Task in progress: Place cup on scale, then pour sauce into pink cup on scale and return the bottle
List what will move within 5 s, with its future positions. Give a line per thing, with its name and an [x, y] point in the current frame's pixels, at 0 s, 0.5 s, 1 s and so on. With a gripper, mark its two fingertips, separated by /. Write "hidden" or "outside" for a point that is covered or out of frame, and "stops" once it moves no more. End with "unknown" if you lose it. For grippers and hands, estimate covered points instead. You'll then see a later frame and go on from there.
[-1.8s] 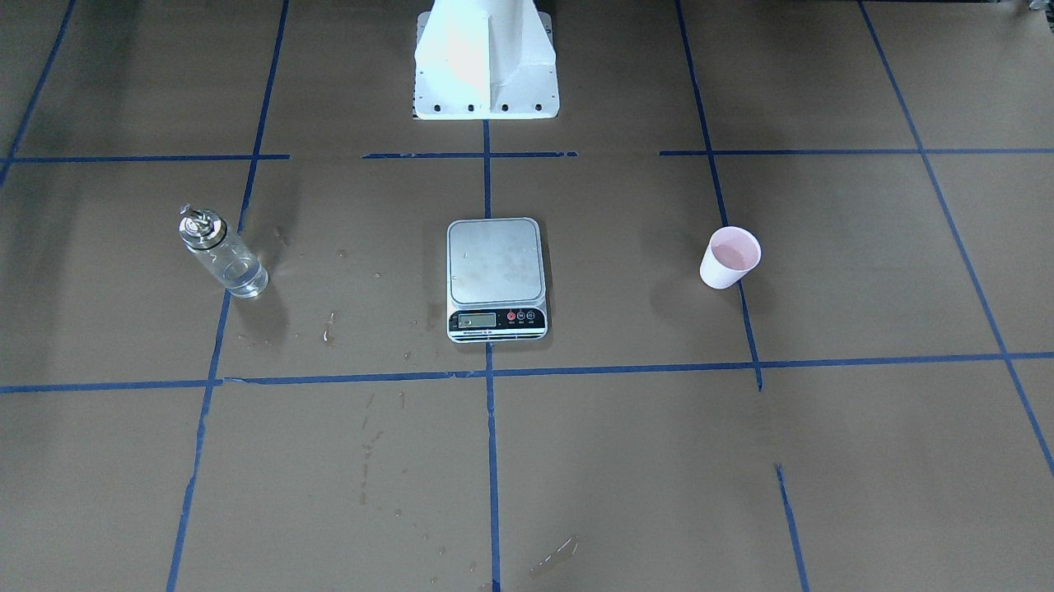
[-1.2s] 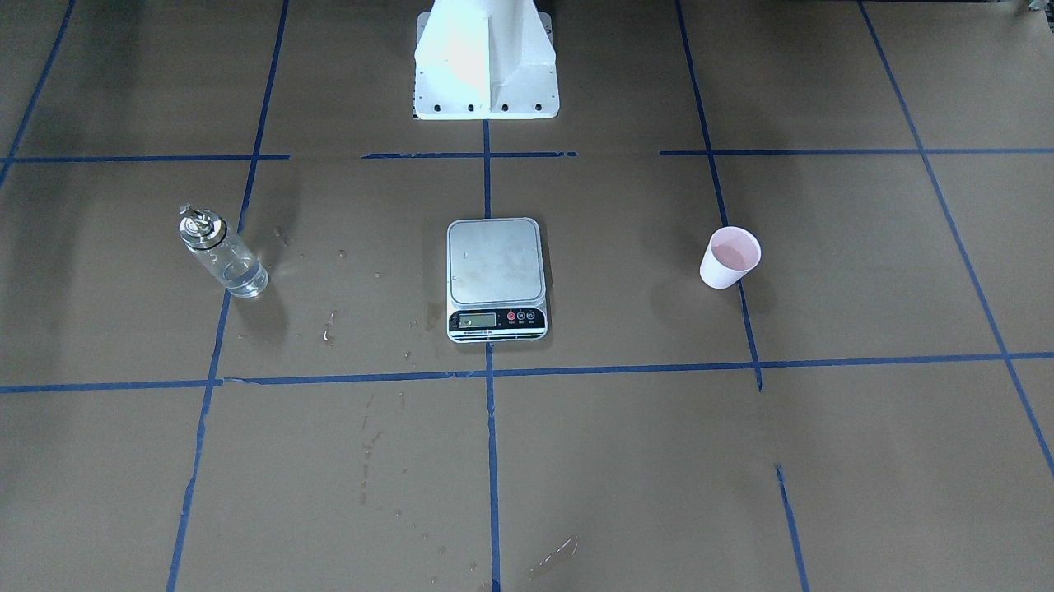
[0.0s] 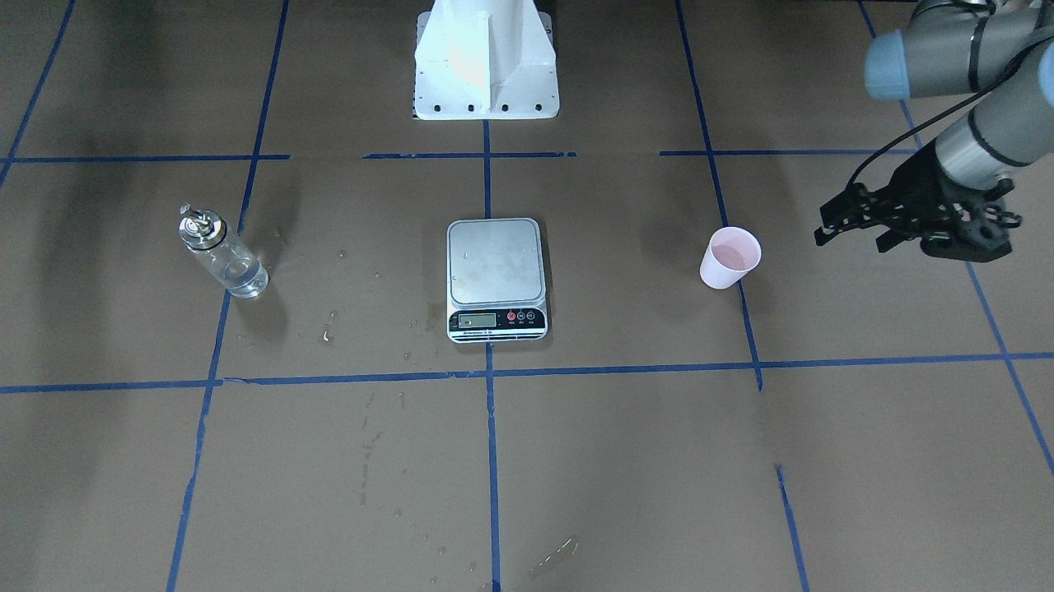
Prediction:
pink cup: [730, 258] [730, 258] [730, 258] [730, 258] [730, 258] [679, 253] [594, 245] [535, 240] [516, 241] [497, 242] [491, 243]
robot's left gripper: [877, 247]/[820, 240] [823, 258]/[769, 252] [791, 260]/[738, 255] [779, 258]/[730, 254] [763, 260]/[737, 258] [732, 256]/[731, 255] [632, 242]/[630, 243] [539, 230]/[537, 230] [519, 231]/[517, 231] [513, 234]/[511, 234] [513, 235]/[509, 235]

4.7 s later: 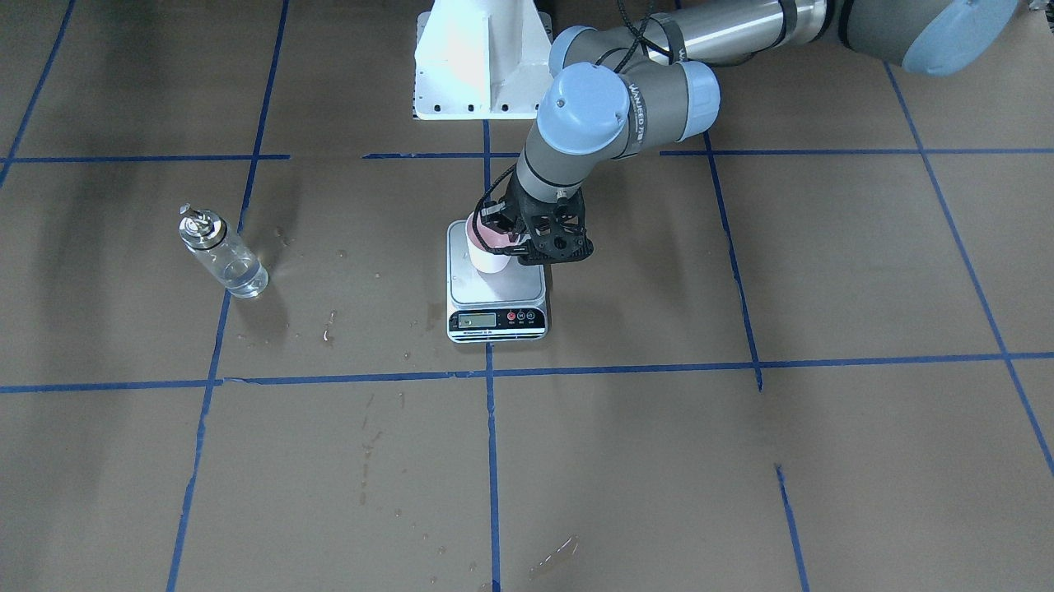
robot's left gripper: [512, 234]/[510, 234] [514, 235]/[506, 235] [524, 216]/[483, 213] [564, 209]/[508, 203] [602, 210]/[546, 202] [680, 222]/[625, 212] [733, 239]/[676, 228] stops
robot's right gripper: outside outside outside [123, 227]/[56, 240] [248, 170]/[180, 177] [259, 162]/[196, 162] [262, 179]/[200, 176] [262, 210]/[204, 209] [263, 218]/[202, 217] [265, 226]/[202, 224] [259, 235]/[195, 232]

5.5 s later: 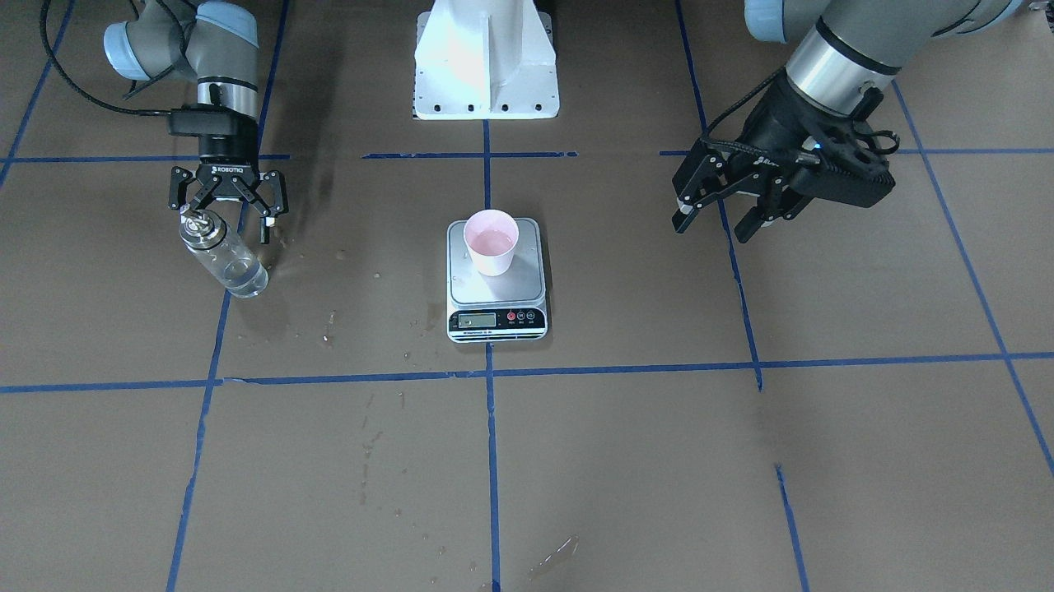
clear glass bottle with metal spout: [226, 253] [226, 253] [226, 253] [226, 253] [226, 253] [226, 253] [246, 244] [284, 248] [322, 254] [356, 257] [365, 253]
robot's left gripper: [736, 237]/[678, 226] [736, 237]/[679, 226] [736, 237]/[679, 226] [737, 237]/[679, 226] [737, 237]/[679, 226] [737, 237]/[679, 226] [737, 236]/[680, 225] [749, 235]/[691, 224] [772, 242]/[715, 230] [783, 248]/[725, 234] [784, 249]/[726, 236]
robot's right gripper: [263, 243]/[199, 242] [269, 251]/[207, 252] [261, 260]/[197, 260] [258, 268]/[194, 268] [262, 272]/[200, 272] [255, 276]/[210, 277] [274, 267]/[227, 272] [332, 277]/[284, 280] [358, 286]/[313, 283] [361, 285]/[328, 275] [364, 275]/[345, 257]

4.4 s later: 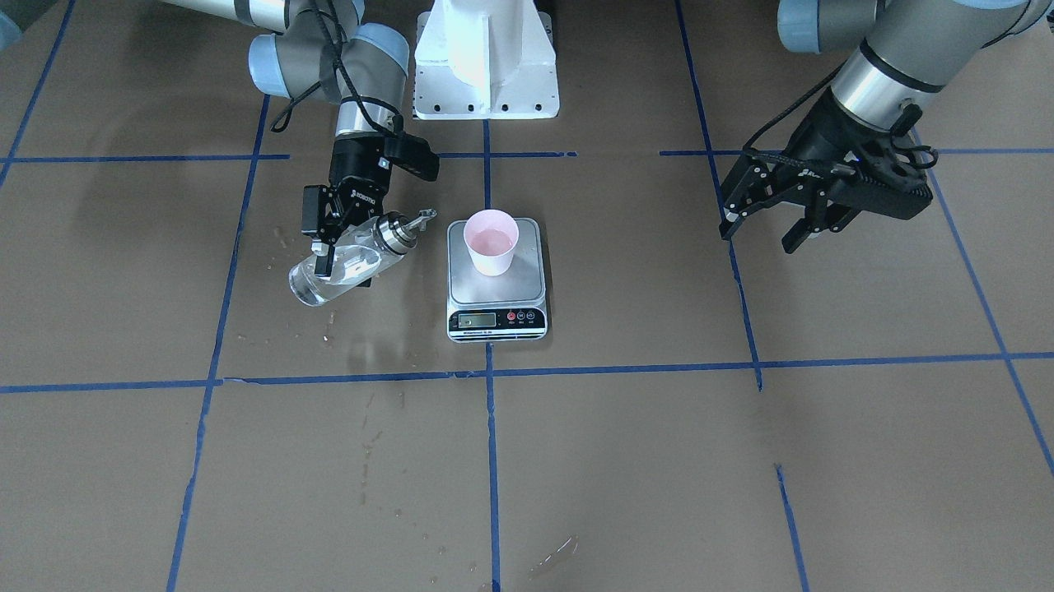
clear glass bottle with metal spout: [354, 258] [364, 254] [373, 250] [382, 246] [386, 245] [386, 243] [384, 241] [382, 239] [381, 237] stops
robot's right gripper: [363, 284]/[327, 275] [363, 276]/[343, 259] [368, 273]/[353, 255] [374, 274]/[365, 255] [377, 271]/[375, 252] [374, 267]/[379, 246] [371, 265]/[379, 243] [367, 264]/[379, 242] [365, 264]/[377, 242] [364, 260]/[369, 236] [364, 262]/[351, 238]

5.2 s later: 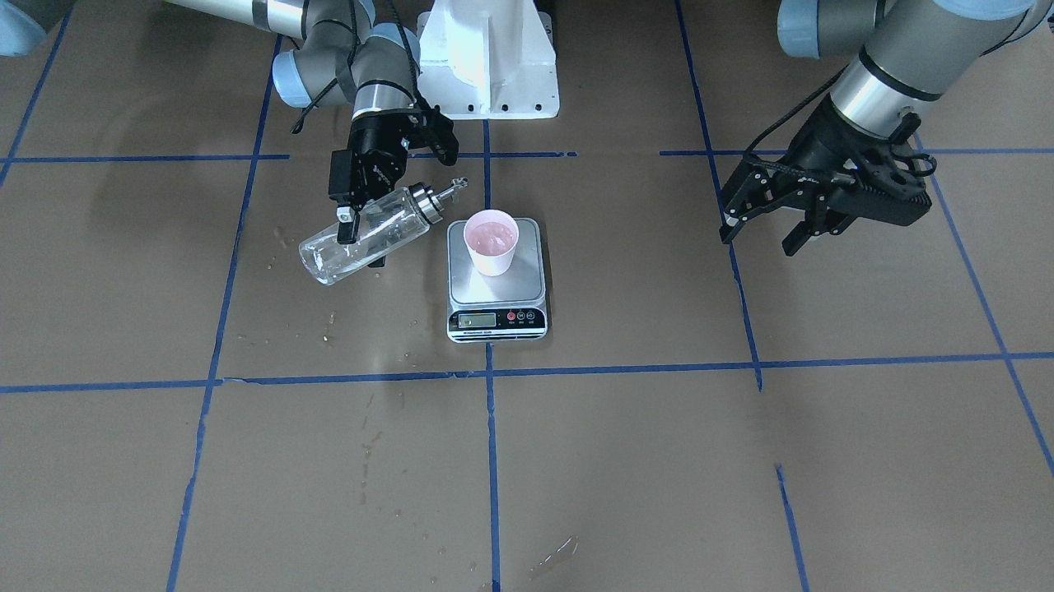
clear glass bottle with metal spout: [374, 233] [348, 234] [322, 235] [286, 240] [226, 258] [220, 255] [217, 253] [223, 250] stops
robot's right gripper: [375, 264]/[350, 243] [396, 262]/[353, 251] [354, 259]/[306, 254] [315, 270]/[266, 269] [251, 286]/[206, 282] [238, 283]/[194, 279] [245, 280]/[203, 276] [252, 278]/[209, 274] [255, 277]/[213, 273] [256, 275]/[212, 272] [275, 258]/[215, 254]

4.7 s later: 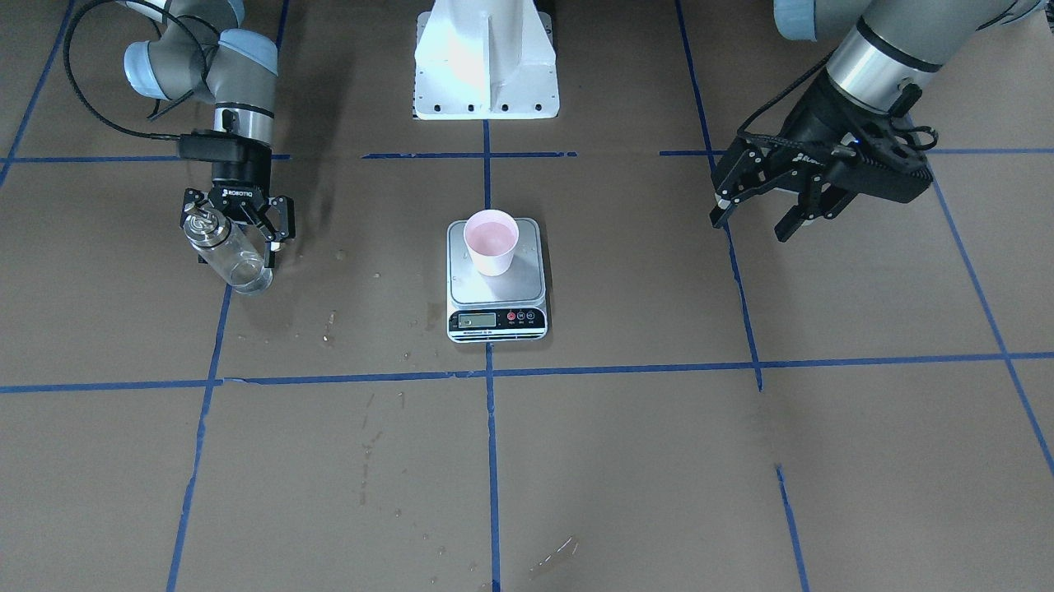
robot's left gripper: [776, 236]/[716, 223] [777, 236]/[717, 223] [779, 238]/[720, 226] [783, 246]/[724, 234] [804, 265]/[743, 252] [888, 287]/[825, 273] [989, 307]/[921, 292] outside/[1049, 309] outside outside outside
robot's right gripper: [266, 268]/[208, 264] [276, 252]/[216, 249] [272, 221]/[211, 221] [228, 200]/[165, 200] [193, 199]/[129, 204] [163, 216]/[97, 221] [109, 242]/[39, 249] [10, 300]/outside outside outside outside

